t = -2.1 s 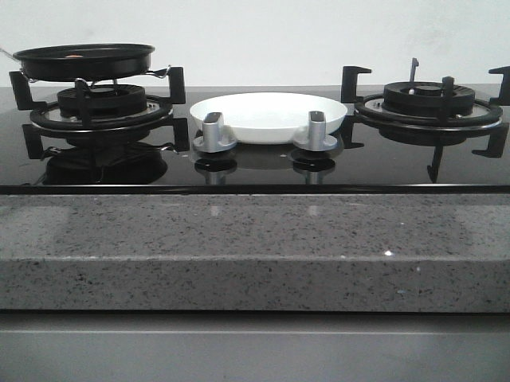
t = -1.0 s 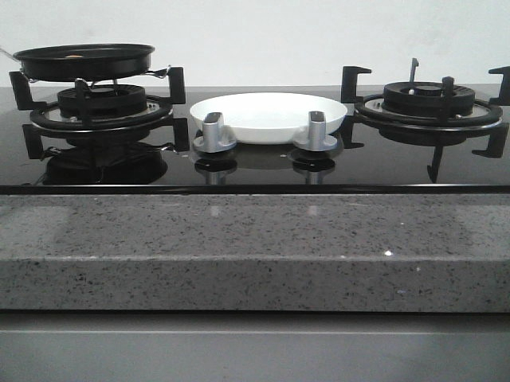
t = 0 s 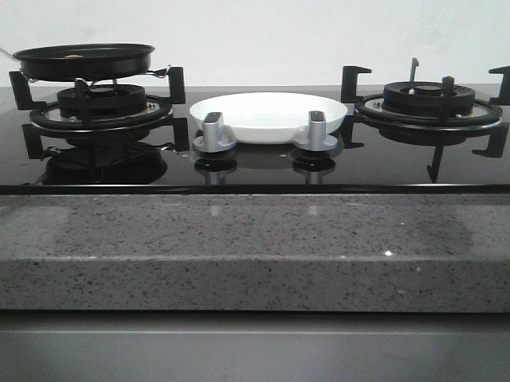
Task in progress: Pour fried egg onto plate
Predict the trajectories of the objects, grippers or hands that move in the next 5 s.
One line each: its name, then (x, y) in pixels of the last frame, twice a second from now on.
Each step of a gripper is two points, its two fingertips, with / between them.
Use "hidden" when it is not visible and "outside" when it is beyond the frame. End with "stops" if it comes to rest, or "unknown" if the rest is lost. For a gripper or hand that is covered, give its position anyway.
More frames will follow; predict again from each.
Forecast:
white plate: (269, 118) (269, 118) (269, 118) (269, 118) (269, 118) (269, 118) (269, 118) (269, 118) (269, 115) (273, 97) (282, 54)
robot's right gripper: outside outside outside outside (508, 6)/outside (388, 46)/(429, 47) (349, 82)/(377, 83) (333, 104)/(357, 105) (343, 105)/(346, 105) (355, 78)/(357, 78) (369, 17)/(371, 17)

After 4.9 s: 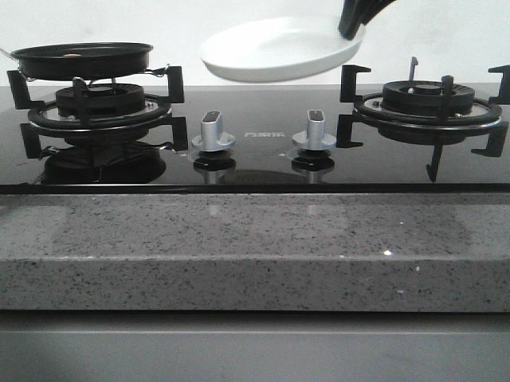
white plate: (282, 49) (283, 71) (278, 113) (278, 125) stops
small black frying pan: (82, 62) (82, 62) (82, 62) (82, 62) (82, 62) (82, 62) (82, 62) (82, 62) (82, 62) (89, 45) (107, 16)
robot's right gripper: (366, 29)/(368, 30) (379, 42)/(381, 42) (375, 88)/(377, 89) (380, 94)/(383, 95) stops

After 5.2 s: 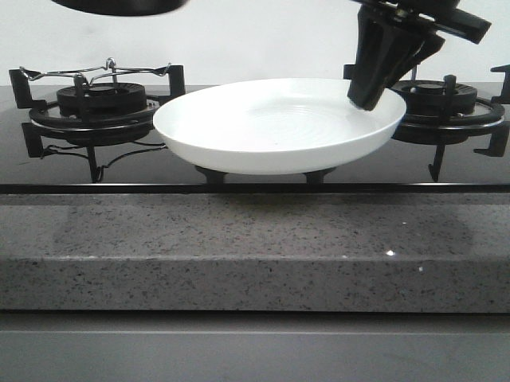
small black frying pan: (118, 2) (150, 4) (192, 17) (230, 18) (231, 18) (224, 19) (217, 18) (210, 17) hidden hidden (98, 27)
fried egg: hidden (142, 2) (176, 21) (214, 22) (216, 21) (211, 23) (239, 67) (277, 127) stops

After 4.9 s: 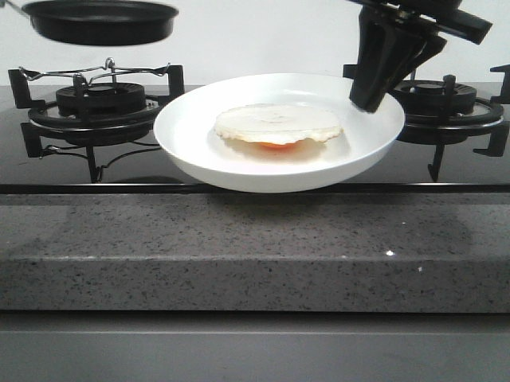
white plate: (279, 133) (279, 133) (279, 133) (279, 133) (279, 133) (279, 133) (279, 133) (279, 133) (279, 133) (275, 126) (270, 115)
small black frying pan: (99, 22) (95, 49) (91, 55) (91, 59) stops
fried egg: (278, 127) (278, 127) (278, 127) (278, 127) (278, 127) (278, 127) (278, 127) (278, 127) (278, 127) (274, 120) (268, 111)
robot's left gripper: outside outside outside outside (14, 60)/(28, 15) (21, 40)/(22, 37) outside outside outside outside outside
robot's right gripper: (382, 97)/(385, 97) (382, 97)/(385, 97) (382, 97)/(385, 97) (382, 97)/(385, 97) (382, 97)/(385, 97) (382, 97)/(385, 97) (382, 97)/(385, 97) (382, 97)/(385, 97) (382, 97)/(385, 97) (382, 97)/(385, 97) (364, 70)/(367, 71)

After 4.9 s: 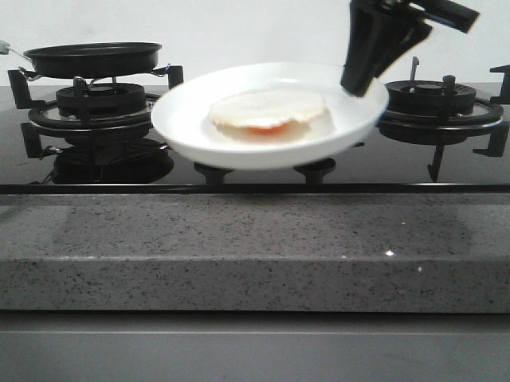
robot's right gripper: (372, 82)/(375, 82) (347, 64)/(349, 64) (360, 94)/(362, 94) (355, 85)/(368, 88) (384, 6)/(384, 6) outside outside outside outside stops

